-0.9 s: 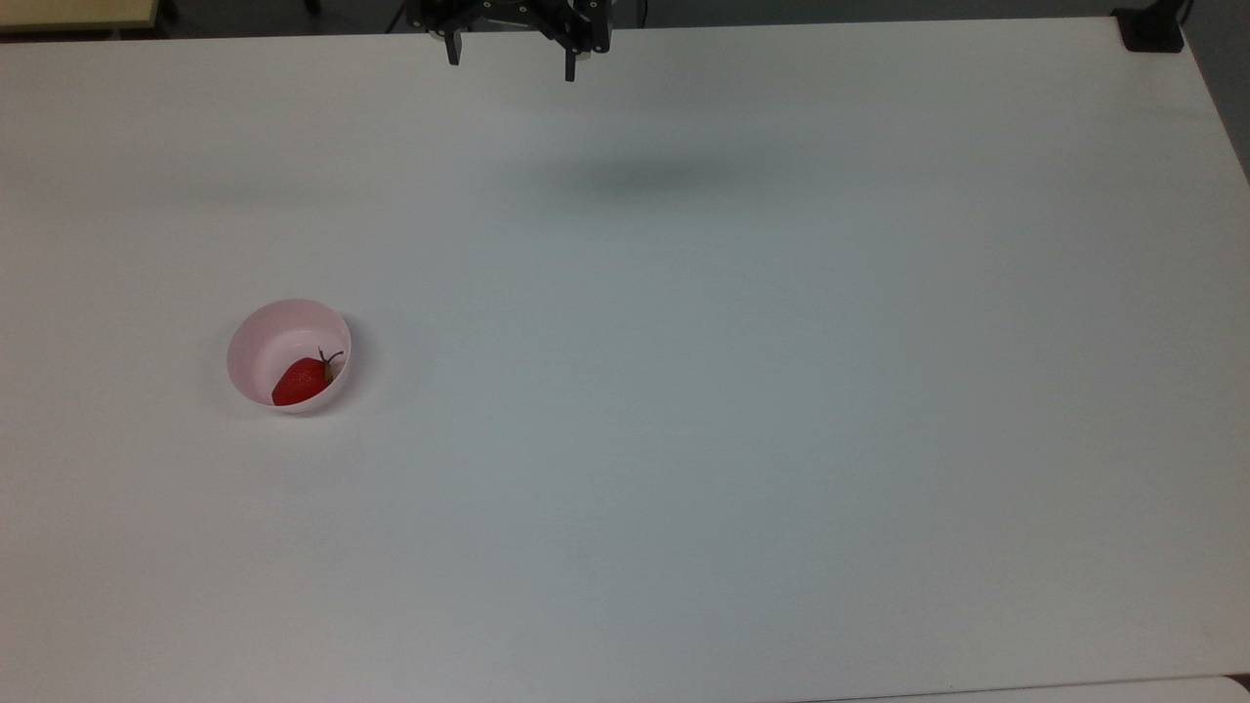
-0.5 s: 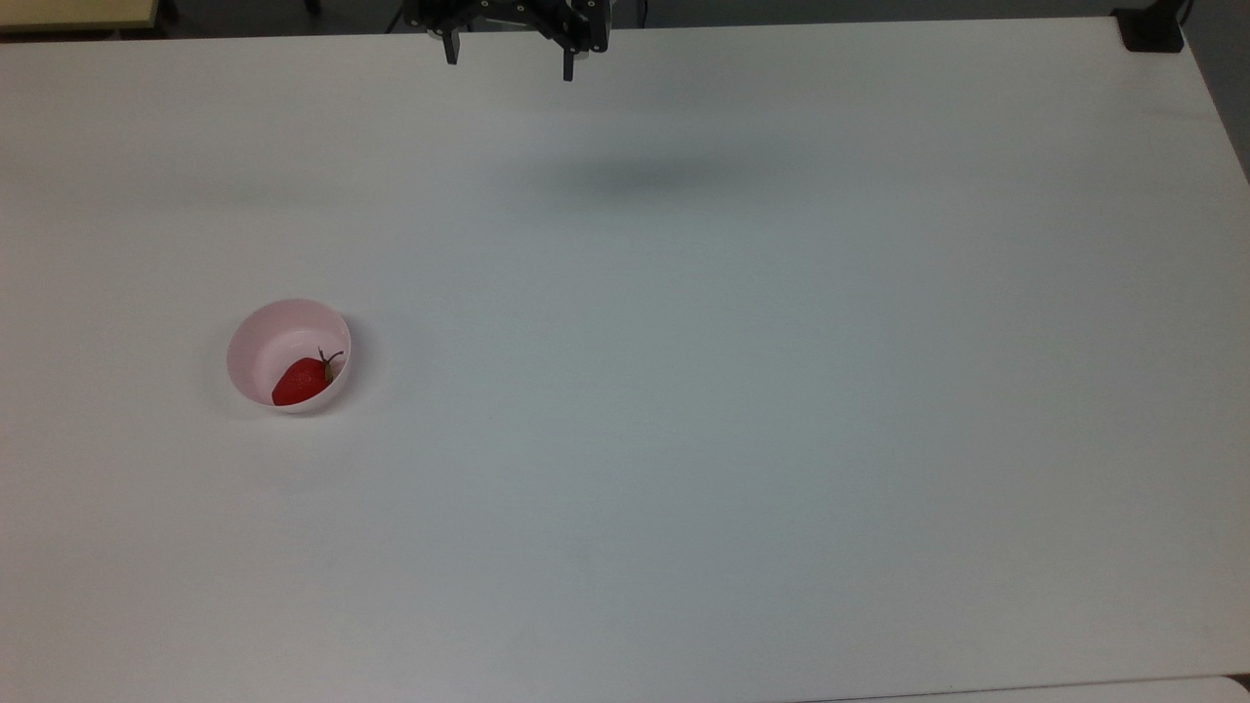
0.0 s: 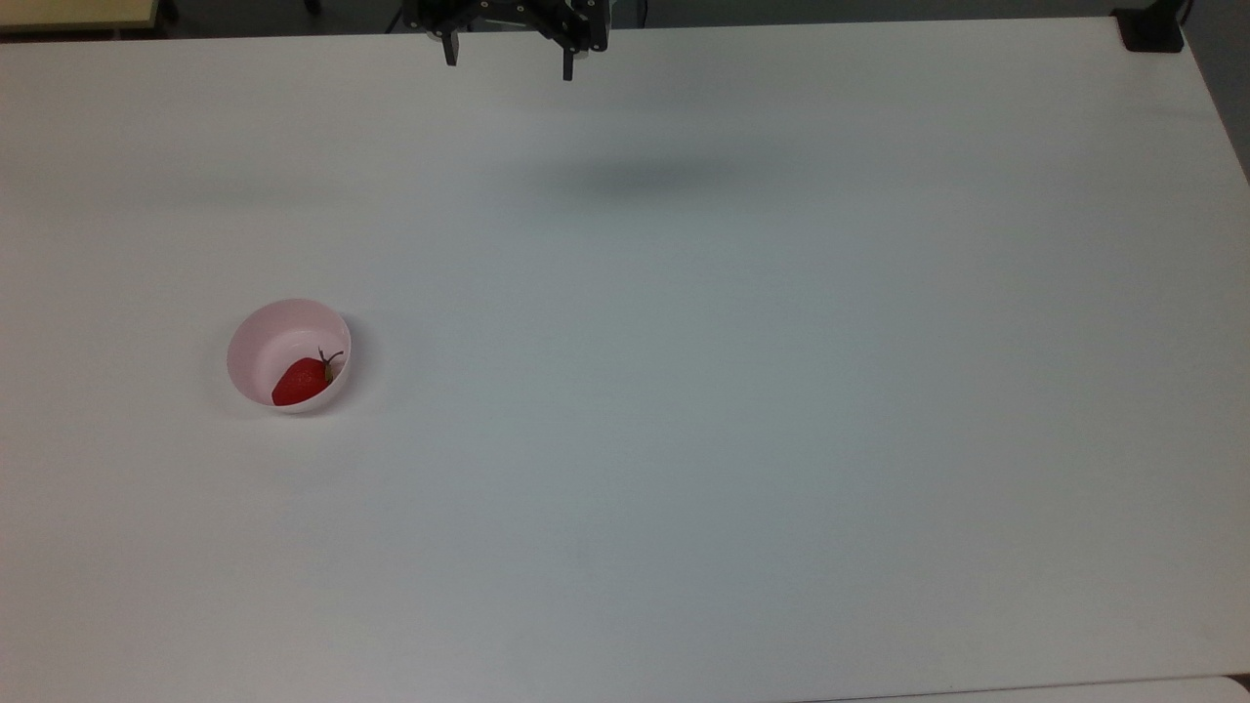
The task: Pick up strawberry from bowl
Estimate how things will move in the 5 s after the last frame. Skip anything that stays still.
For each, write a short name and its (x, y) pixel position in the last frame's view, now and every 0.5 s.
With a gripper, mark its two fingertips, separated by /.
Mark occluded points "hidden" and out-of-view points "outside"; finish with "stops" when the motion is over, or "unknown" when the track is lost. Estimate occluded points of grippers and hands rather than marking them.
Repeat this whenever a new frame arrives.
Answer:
red strawberry: (305, 381) (305, 381) (305, 381) (305, 381) (305, 381) (305, 381) (305, 381) (301, 382) (256, 350) (189, 311) (140, 312)
gripper: (457, 56)/(562, 68) (425, 105)/(527, 114) (325, 176)/(417, 196) (261, 236)/(316, 282) (239, 269)/(261, 322) (247, 316)/(264, 368) (280, 339)/(300, 389) (300, 366)/(315, 402) (280, 348)/(295, 378) (181, 292)/(211, 313) (130, 309)/(166, 322)

